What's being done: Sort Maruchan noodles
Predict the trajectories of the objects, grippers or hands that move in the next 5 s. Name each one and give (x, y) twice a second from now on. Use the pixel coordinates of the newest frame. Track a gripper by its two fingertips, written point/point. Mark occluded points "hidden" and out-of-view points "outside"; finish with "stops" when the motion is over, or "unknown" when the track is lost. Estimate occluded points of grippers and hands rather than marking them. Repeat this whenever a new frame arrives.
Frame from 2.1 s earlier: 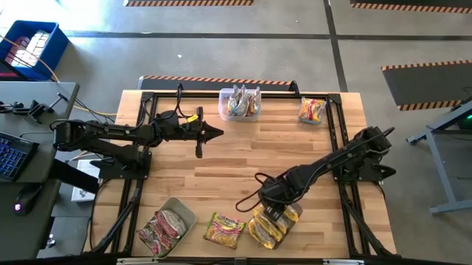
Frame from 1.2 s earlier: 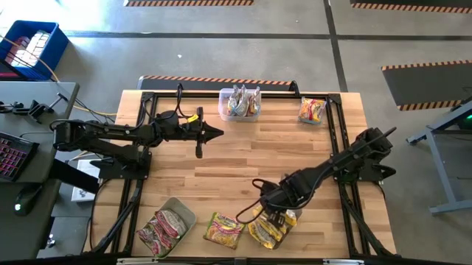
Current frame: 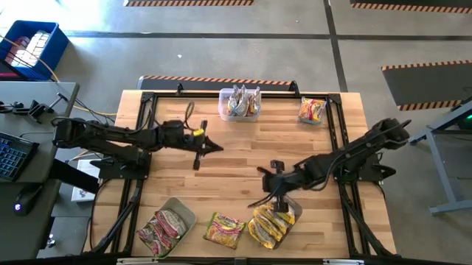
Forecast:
pink and green noodle packet: (224, 230) (224, 230) (224, 230) (224, 231) (225, 231) (226, 232) (222, 215) (225, 199) (224, 188) (221, 174) (220, 172)
robot's left gripper: (224, 148)/(224, 148) (220, 181)/(220, 182) (221, 206)/(218, 212) (226, 210)/(223, 217) (226, 216)/(223, 223) (223, 220)/(223, 221) (219, 203)/(219, 203) (220, 189)/(220, 189) (217, 181)/(217, 181) (216, 171)/(216, 171) (214, 169)/(214, 169)
robot's right gripper: (265, 191)/(265, 191) (262, 171)/(262, 171) (262, 169)/(262, 169) (262, 169)/(262, 169) (262, 169)/(262, 169) (262, 169)/(262, 169) (261, 164)/(261, 164) (247, 169)/(247, 169) (243, 174)/(243, 174) (237, 176)/(237, 175) (233, 181)/(231, 172)

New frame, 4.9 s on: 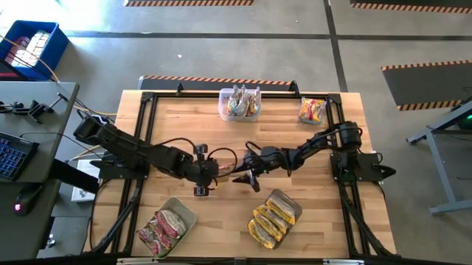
pink and green noodle packet: (221, 172) (220, 175) (219, 179) (218, 181) (216, 180) (216, 181) (219, 185) (224, 173) (226, 160) (225, 156) (223, 154)
robot's left gripper: (214, 170)/(214, 170) (214, 167)/(214, 167) (214, 166)/(214, 166) (212, 168)/(212, 168) (215, 164)/(216, 171) (215, 163)/(214, 171) (217, 175)/(217, 176) (219, 164)/(219, 164) (220, 152)/(220, 152) (220, 147)/(220, 147) (220, 143)/(220, 143)
robot's right gripper: (233, 181)/(232, 174) (226, 179)/(226, 169) (223, 177)/(221, 167) (227, 184)/(225, 175) (240, 185)/(238, 178) (244, 184)/(242, 176) (245, 179)/(244, 171) (250, 162)/(250, 161) (240, 170)/(242, 161) (229, 164)/(230, 153) (224, 165)/(225, 157)

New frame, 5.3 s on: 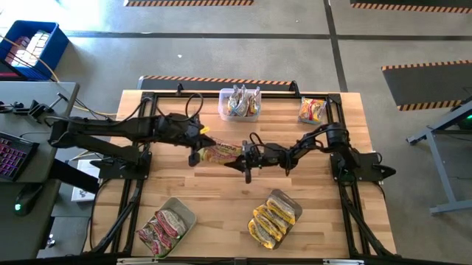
pink and green noodle packet: (221, 152) (221, 160) (215, 169) (215, 169) (215, 169) (206, 181) (185, 210) (179, 216) stops
robot's left gripper: (216, 143)/(216, 143) (208, 149)/(208, 155) (208, 163)/(207, 172) (213, 162)/(212, 174) (212, 161)/(211, 169) (202, 170)/(201, 174) (181, 204)/(179, 207) (176, 214)/(173, 217) (180, 211)/(175, 219) (178, 206)/(173, 216) (195, 194)/(194, 198)
robot's right gripper: (225, 164)/(225, 162) (226, 169)/(226, 168) (221, 172)/(221, 171) (221, 172)/(221, 171) (220, 172)/(220, 171) (221, 175)/(221, 167) (233, 167)/(233, 165) (233, 167)/(233, 167) (233, 170)/(233, 170) (233, 170)/(233, 170) (257, 157)/(257, 157)

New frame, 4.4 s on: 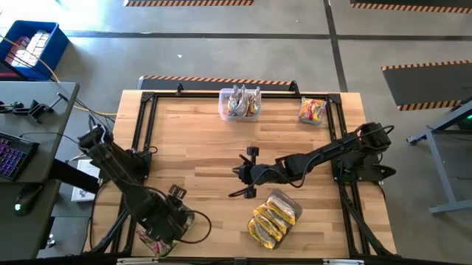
orange and white noodle packet: (312, 110) (312, 110) (312, 110) (312, 110) (312, 111) (297, 120) (271, 142) (262, 155) (262, 155) (255, 158) (246, 161)
robot's left gripper: (178, 209)/(173, 218) (190, 195)/(189, 201) (207, 184)/(207, 184) (218, 155)/(218, 155) (219, 142)/(219, 142) (219, 142)/(219, 142) (220, 142)/(220, 142) (219, 148)/(219, 149) (219, 149)/(219, 150) (219, 149)/(219, 151) (221, 156)/(221, 161)
robot's right gripper: (233, 170)/(233, 170) (252, 159)/(252, 159) (276, 136)/(276, 135) (307, 110)/(307, 110) (311, 107)/(311, 107) (298, 116)/(298, 116) (272, 144)/(272, 144) (258, 160)/(258, 160) (276, 151)/(276, 151) (264, 164)/(264, 164) (265, 156)/(265, 156)

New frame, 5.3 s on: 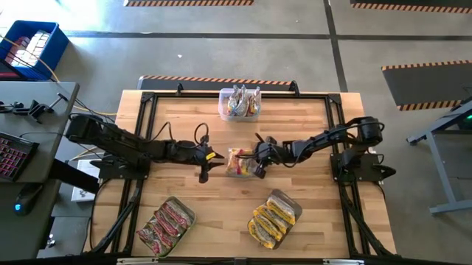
orange and white noodle packet: (240, 163) (237, 163) (239, 160) (244, 155) (243, 153) (242, 153) (236, 153) (229, 154) (222, 157) (215, 164) (209, 171)
robot's left gripper: (225, 159)/(225, 164) (224, 167)/(225, 174) (230, 169)/(232, 176) (235, 170)/(235, 170) (233, 168)/(234, 175) (230, 157)/(231, 163) (228, 156)/(229, 162) (223, 155)/(224, 161) (220, 152)/(220, 158) (218, 147)/(215, 157) (216, 154)/(211, 162)
robot's right gripper: (253, 158)/(253, 158) (249, 153)/(249, 153) (247, 153)/(247, 153) (253, 148)/(253, 148) (260, 160)/(262, 158) (254, 166)/(262, 162) (244, 161)/(248, 158) (240, 156)/(241, 156) (229, 160)/(229, 159) (226, 164)/(226, 164) (225, 165)/(225, 165)

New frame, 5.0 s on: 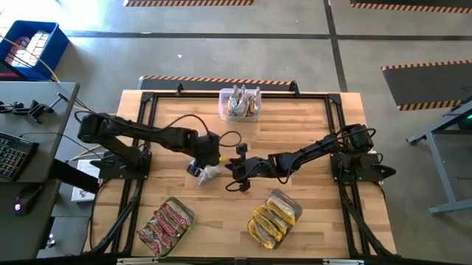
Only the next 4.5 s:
orange and white noodle packet: (209, 171) (206, 168) (205, 166) (208, 165) (209, 149) (209, 123) (212, 102) (230, 98) stops
robot's left gripper: (216, 154)/(211, 162) (196, 168)/(192, 175) (197, 169)/(193, 175) (203, 168)/(201, 172) (202, 159)/(202, 159) (209, 132)/(209, 132) (217, 98)/(217, 98) (224, 88)/(224, 88) stops
robot's right gripper: (225, 165)/(225, 165) (228, 165)/(228, 165) (227, 164)/(227, 164) (226, 164)/(226, 164) (231, 160)/(231, 160) (241, 148)/(241, 148) (253, 133)/(253, 133) (259, 130)/(259, 130) stops

